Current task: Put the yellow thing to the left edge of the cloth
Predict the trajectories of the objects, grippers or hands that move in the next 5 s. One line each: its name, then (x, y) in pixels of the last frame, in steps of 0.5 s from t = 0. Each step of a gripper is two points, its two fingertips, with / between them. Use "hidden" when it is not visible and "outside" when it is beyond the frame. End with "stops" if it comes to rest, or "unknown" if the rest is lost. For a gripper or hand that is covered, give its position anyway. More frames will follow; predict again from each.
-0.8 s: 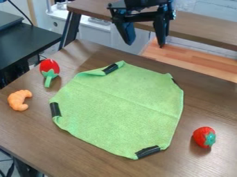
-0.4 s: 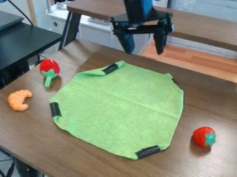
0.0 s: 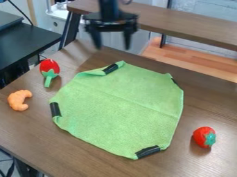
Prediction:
yellow-orange toy croissant: (19, 100) (19, 100) (19, 100) (19, 100) (20, 101) (23, 102) (26, 104) (28, 89) (48, 88) (68, 100) (69, 104)
black robot gripper: (99, 49)/(127, 50) (49, 62)/(77, 62) (0, 74)/(26, 75) (0, 86)/(22, 89) (2, 94)/(21, 98) (9, 98)/(26, 101) (15, 101)/(31, 104) (18, 89)/(34, 90) (37, 89)/(55, 89) (55, 95)/(76, 94) (61, 88)/(86, 84)

